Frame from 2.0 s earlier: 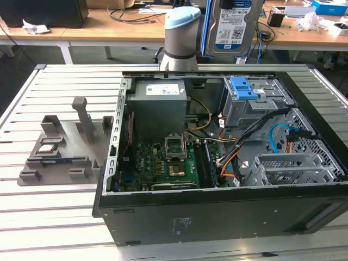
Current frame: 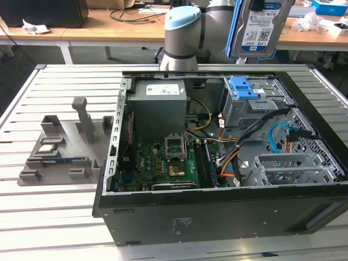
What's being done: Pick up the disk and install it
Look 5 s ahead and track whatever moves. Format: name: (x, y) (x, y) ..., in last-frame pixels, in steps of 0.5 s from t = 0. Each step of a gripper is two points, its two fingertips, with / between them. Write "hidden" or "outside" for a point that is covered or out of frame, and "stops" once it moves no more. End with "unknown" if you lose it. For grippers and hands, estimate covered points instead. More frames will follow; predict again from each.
hard disk in blue caddy: (258, 21) (262, 23) (266, 26) (270, 29) (274, 31) (277, 33) (279, 35) (282, 38) (286, 41) (291, 45) (294, 48)
black two-finger gripper: (256, 10)/(252, 3) (260, 13)/(256, 6) (263, 16)/(259, 9) (267, 20)/(262, 12) (270, 23)/(266, 15) (273, 25)/(268, 17) (275, 27)/(270, 19) (278, 30)/(273, 22) (283, 34)/(278, 26) (287, 38)/(282, 29) (290, 41)/(284, 32)

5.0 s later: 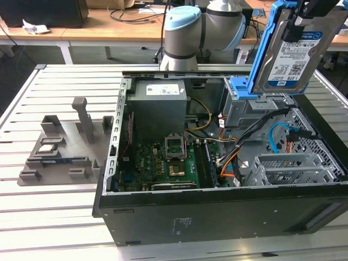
hard disk in blue caddy: (294, 48) (297, 51) (300, 54) (303, 56) (306, 59) (308, 62) (312, 65) (314, 67) (317, 69) (320, 72) (322, 74)
black two-finger gripper: (290, 41)/(284, 32) (294, 44)/(288, 35) (297, 47)/(292, 38) (300, 50)/(295, 41) (303, 53)/(298, 43) (307, 55)/(301, 46) (310, 58)/(304, 49) (313, 61)/(307, 52) (317, 64)/(310, 54) (320, 67)/(313, 57) (323, 70)/(317, 60)

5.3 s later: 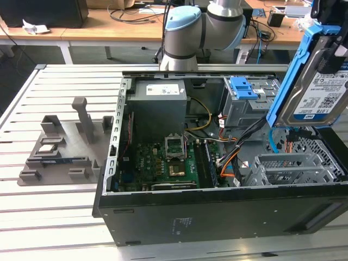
hard disk in blue caddy: (324, 76) (326, 80) (326, 84) (324, 90) (321, 100) (319, 107) (318, 110) (316, 114) (315, 116) stops
black two-finger gripper: (326, 72)/(319, 62) (327, 76)/(321, 66) (328, 80)/(321, 70) (325, 87)/(319, 77) (323, 98)/(317, 88) (322, 105)/(315, 95) (320, 109)/(314, 99) (319, 112)/(312, 103) (318, 115)/(311, 105) stops

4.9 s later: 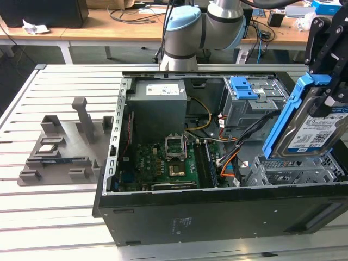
hard disk in blue caddy: (314, 116) (312, 119) (311, 123) (309, 126) (307, 129) (305, 132) (304, 135) (302, 138) (301, 139) (290, 160) (281, 176)
black two-finger gripper: (317, 115)/(310, 105) (315, 119)/(309, 109) (314, 122)/(307, 112) (312, 125)/(305, 115) (309, 128)/(303, 119) (307, 131)/(301, 122) (304, 135)/(299, 125) (302, 137)/(297, 128) (300, 139)/(295, 130) (301, 141)/(292, 127) (301, 141)/(289, 125)

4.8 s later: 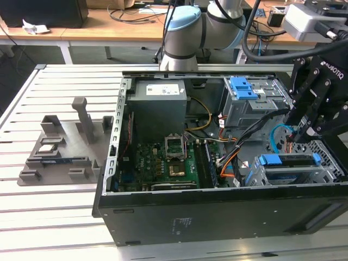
black two-finger gripper: (301, 142)/(289, 124) (300, 140)/(290, 126) (299, 139)/(291, 127) (299, 138)/(292, 129) (299, 137)/(294, 130) (299, 135)/(296, 132) (302, 131)/(300, 127) (306, 127)/(304, 123) (307, 128)/(304, 124) (306, 130)/(304, 126) (306, 133)/(303, 129)

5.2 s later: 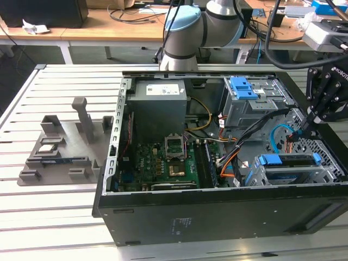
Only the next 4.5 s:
power cable with black connector: (296, 138) (296, 138) (296, 138) (296, 138) (295, 138) (294, 138) (293, 139) (294, 140) (296, 143) (299, 146)
black two-finger gripper: (306, 134)/(303, 130) (310, 136)/(303, 125) (310, 138)/(301, 125) (308, 140)/(300, 129) (306, 140)/(299, 131) (304, 139)/(299, 132) (302, 138)/(298, 133) (302, 141)/(299, 136) (304, 147)/(301, 143) (306, 152)/(302, 148)

